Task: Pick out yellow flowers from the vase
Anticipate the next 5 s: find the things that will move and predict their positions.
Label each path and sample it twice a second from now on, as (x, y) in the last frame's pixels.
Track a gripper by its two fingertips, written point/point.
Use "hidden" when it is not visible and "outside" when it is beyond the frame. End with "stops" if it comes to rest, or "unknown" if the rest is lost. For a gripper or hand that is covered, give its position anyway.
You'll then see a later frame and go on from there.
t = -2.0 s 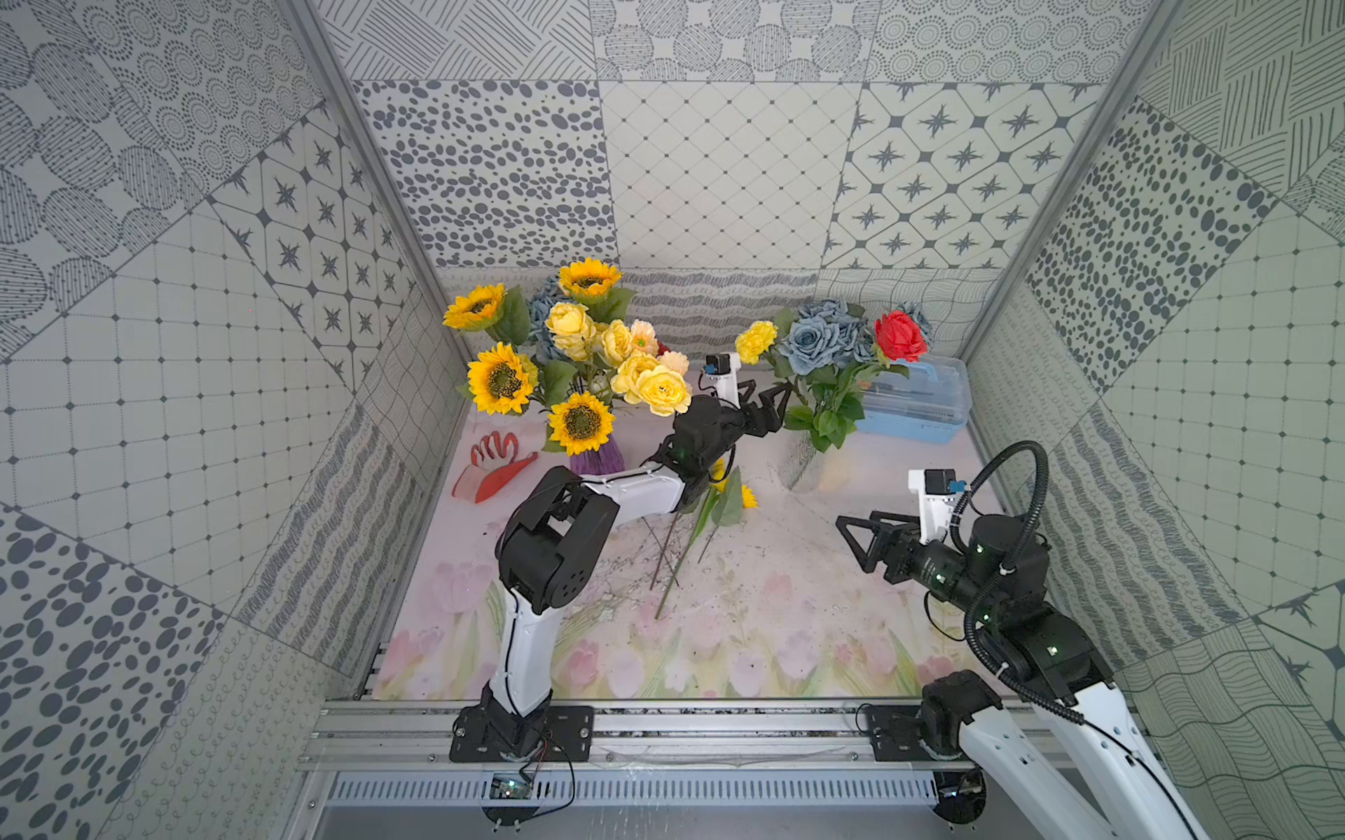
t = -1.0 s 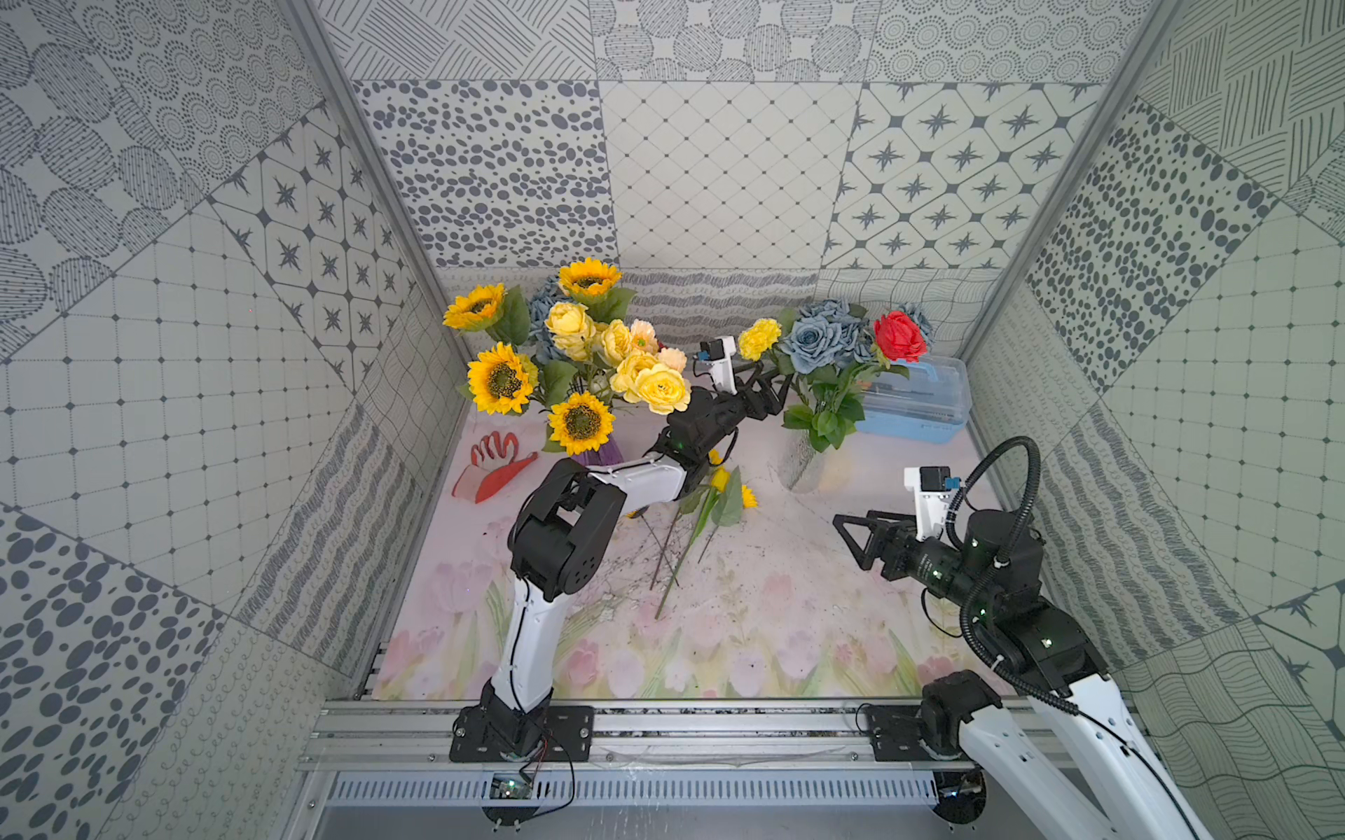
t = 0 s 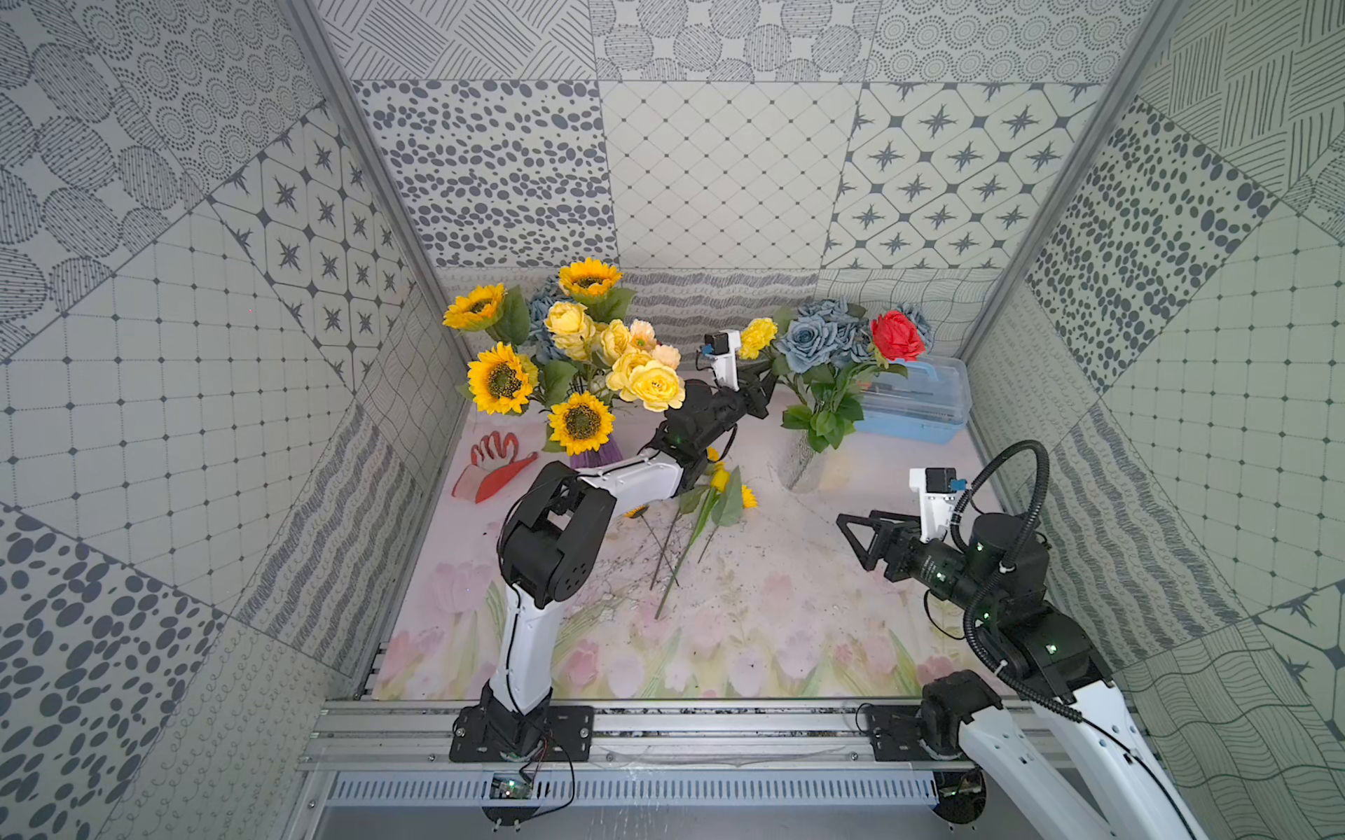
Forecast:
yellow carnation: (776, 365) (773, 357) (773, 336) (771, 298) (768, 307) (772, 384) (782, 421) (790, 407) (787, 405) (759, 424) (730, 459)
robot's left gripper: (784, 361)/(786, 362) (778, 351)/(779, 351) (778, 328)/(779, 328) (780, 291)/(782, 292) (762, 285)/(764, 286) (779, 355)/(780, 356) (791, 399)/(792, 399) (784, 373)/(798, 378) (708, 311)/(760, 336) (593, 393)/(656, 420) (565, 463)/(626, 485)
robot's right gripper: (838, 518)/(869, 515) (837, 517)/(868, 514) (830, 516)/(860, 515) (823, 514)/(851, 512) (816, 516)/(844, 513) (786, 510)/(804, 493) (763, 497)/(780, 484) (773, 489)/(774, 488) (775, 486)/(776, 485) (752, 504)/(754, 504) (736, 527)/(737, 526)

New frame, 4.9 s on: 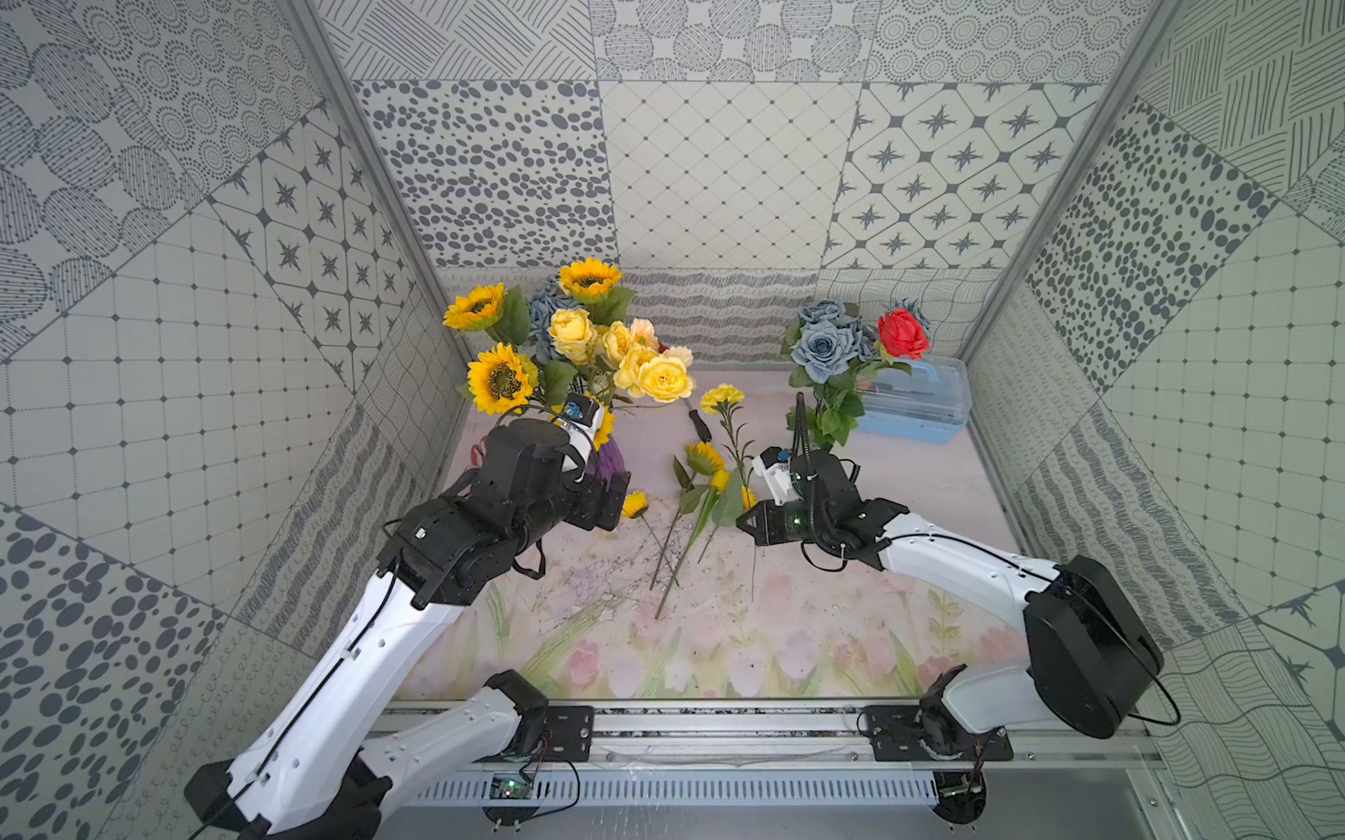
yellow carnation: (733, 456) (718, 471) (709, 479) stops
long-stemmed sunflower: (521, 391) (521, 391) (521, 391) (521, 391) (521, 391) (521, 391) (521, 391) (521, 391) (521, 386) (507, 363) (494, 340)
robot's left gripper: (565, 454)/(627, 478) (573, 478)/(633, 494) (578, 509)/(635, 518) (589, 519)/(643, 525) (596, 519)/(648, 520) (578, 507)/(632, 506) (513, 474)/(577, 471) (473, 422)/(539, 408) (495, 394)/(543, 385) (517, 378)/(544, 375) (498, 349)/(526, 349)
robot's right gripper: (737, 524)/(738, 523) (725, 536)/(727, 535) (714, 531)/(727, 529) (713, 509)/(738, 500) (678, 473)/(706, 451) (639, 485)/(667, 461) (681, 521)/(709, 499) (695, 521)/(724, 500) (704, 515)/(733, 496) stops

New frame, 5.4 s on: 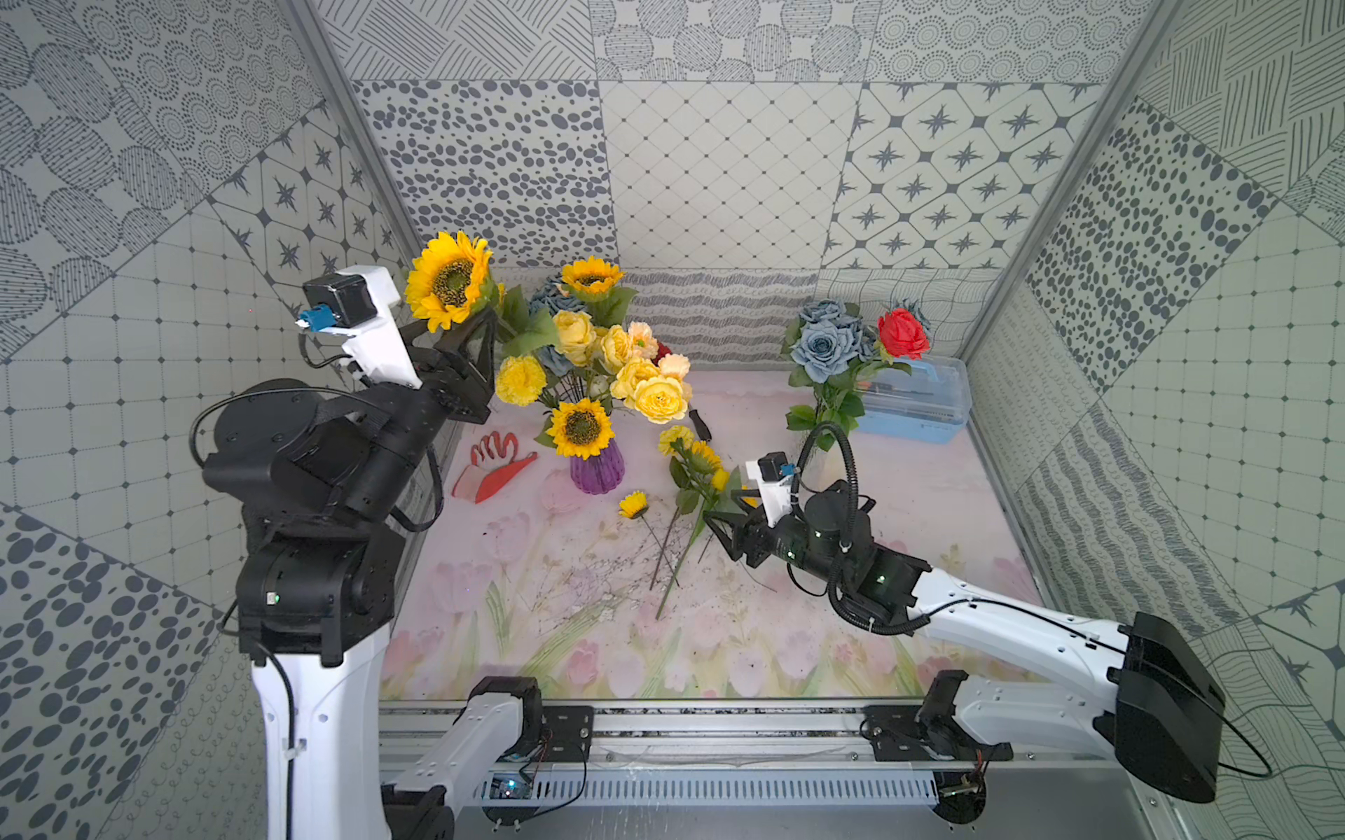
long-stemmed sunflower: (483, 321) (467, 349) (557, 424) (600, 480) (635, 525) (635, 525) (635, 525) (635, 525) (635, 525) (636, 524) (641, 514)
robot's left gripper: (460, 308)/(493, 311) (436, 311)/(473, 320) (526, 364)/(547, 367) (583, 392)/(597, 391) (579, 415)/(608, 421) (628, 521)/(664, 531) (623, 551)/(662, 568) (612, 544)/(645, 560) (615, 544)/(642, 555) (624, 547)/(636, 553) (633, 539)/(635, 540)
robot's right gripper: (704, 513)/(731, 495) (700, 518)/(725, 496) (696, 531)/(713, 503) (684, 522)/(703, 495) (738, 517)/(769, 504) (764, 526)/(794, 521) stops

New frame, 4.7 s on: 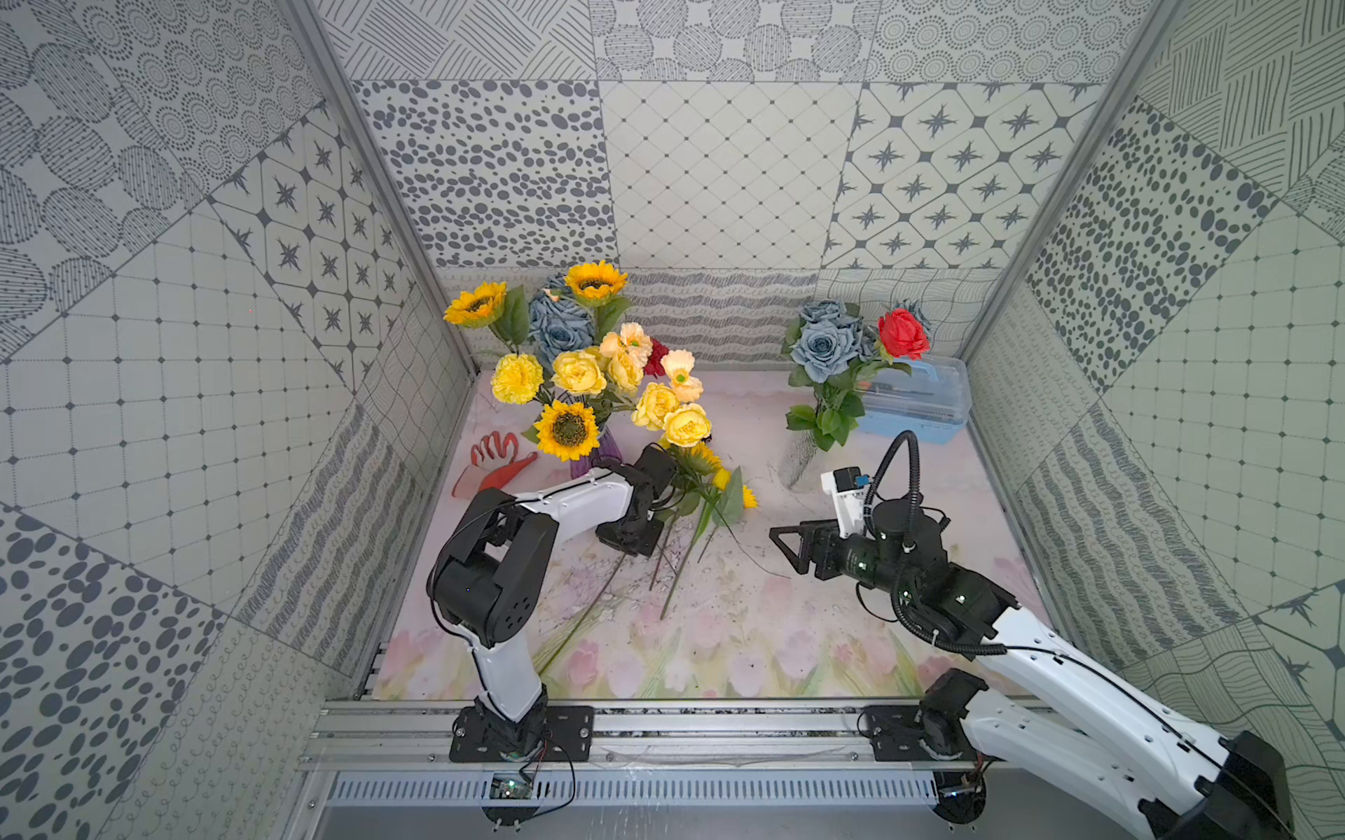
long-stemmed sunflower: (637, 523) (643, 508) (681, 483) (715, 493) (727, 506) stops
robot's left gripper: (630, 547)/(634, 549) (646, 516)/(648, 517) (685, 484)/(688, 484) (714, 480)/(723, 481) (690, 482)/(714, 488) (655, 501)/(693, 511) (630, 557)/(670, 568) (603, 569)/(648, 578) (569, 508)/(623, 517) (561, 458)/(615, 467) (552, 431)/(598, 438)
robot's right gripper: (771, 532)/(800, 527) (767, 529)/(796, 524) (763, 528)/(791, 523) (773, 530)/(800, 524) (767, 541)/(798, 535) (733, 529)/(764, 523) (708, 498)/(737, 484) (708, 509)/(737, 493) (714, 517)/(742, 500) (720, 517)/(749, 499) (729, 518)/(759, 501)

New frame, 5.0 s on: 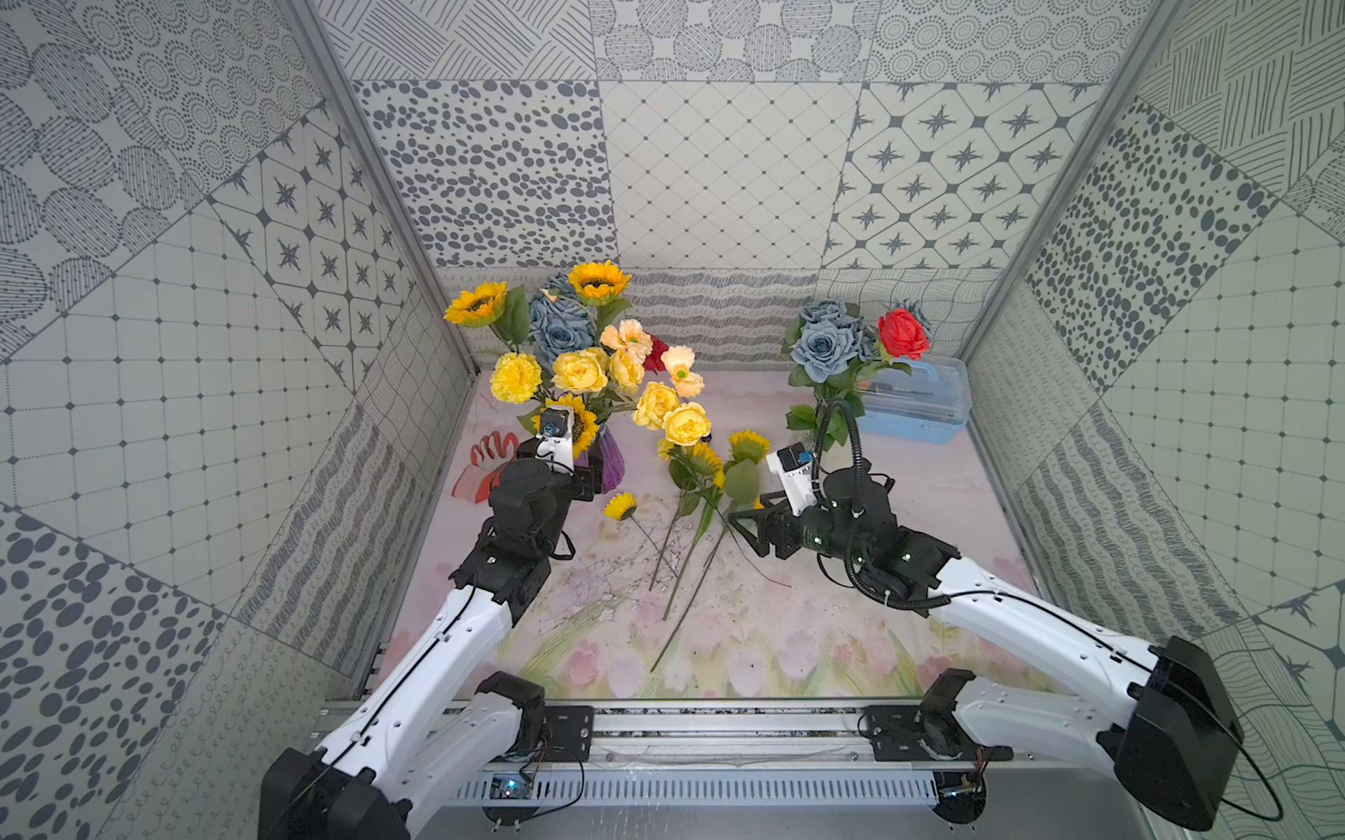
short-stemmed sunflower: (565, 428) (578, 426) (588, 422) (564, 399) (540, 395) (590, 439) (630, 478) (633, 534) (613, 603) stops
robot's left gripper: (552, 431)/(598, 438) (570, 417)/(618, 429) (581, 420)/(608, 427) (562, 402)/(591, 408) (525, 393)/(561, 399) (569, 422)/(600, 431) (632, 469)/(650, 468) (645, 465)/(656, 462) (639, 468)/(657, 463) (615, 559)/(649, 548) (599, 609)/(639, 604)
robot's right gripper: (729, 518)/(759, 501) (734, 523)/(764, 506) (734, 524)/(764, 507) (732, 527)/(762, 509) (697, 511)/(722, 486) (676, 547)/(692, 505) (660, 572)/(674, 527) (644, 556)/(661, 522) (672, 527)/(697, 502) (739, 530)/(768, 512) (739, 551)/(768, 533)

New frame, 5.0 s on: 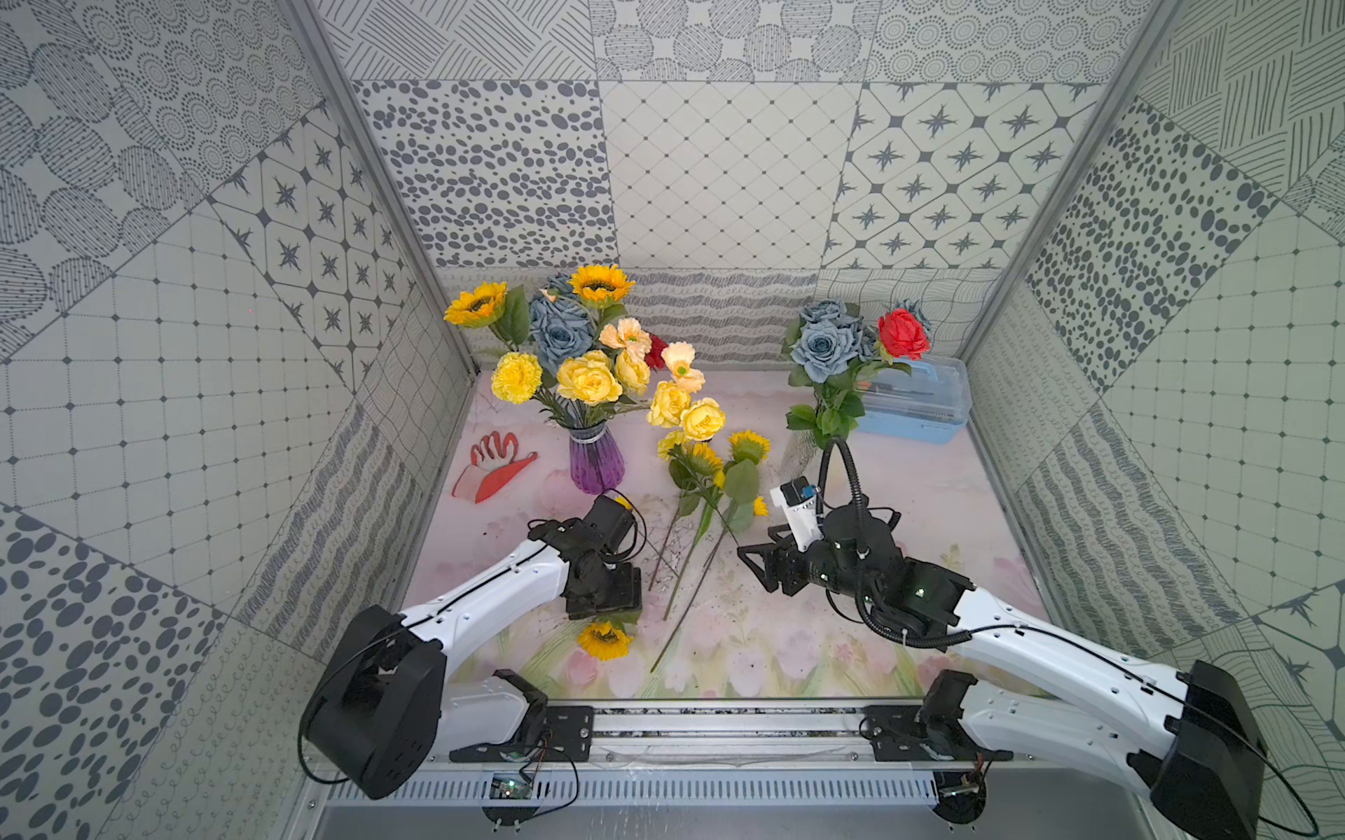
short-stemmed sunflower: (607, 603) (607, 603) (621, 591) (643, 599) (666, 594) (675, 589) (680, 581) (681, 580) (688, 574) (701, 552) (719, 508)
robot's left gripper: (599, 609)/(639, 604) (613, 609)/(622, 608) (626, 585)/(629, 584) (646, 597)/(648, 597) (677, 592)/(678, 592) (687, 589)/(689, 590) (692, 585)/(693, 585) (692, 584)/(693, 584) (691, 584)/(692, 585) (658, 564)/(692, 570) (626, 548)/(665, 550)
robot's right gripper: (739, 551)/(768, 533) (740, 553)/(770, 534) (736, 556)/(763, 535) (720, 552)/(746, 531) (700, 535)/(724, 528) (710, 507)/(731, 504) (717, 508)/(734, 508) (709, 497)/(715, 498) (706, 492)/(707, 492) (734, 469)/(736, 468) (707, 476)/(709, 473)

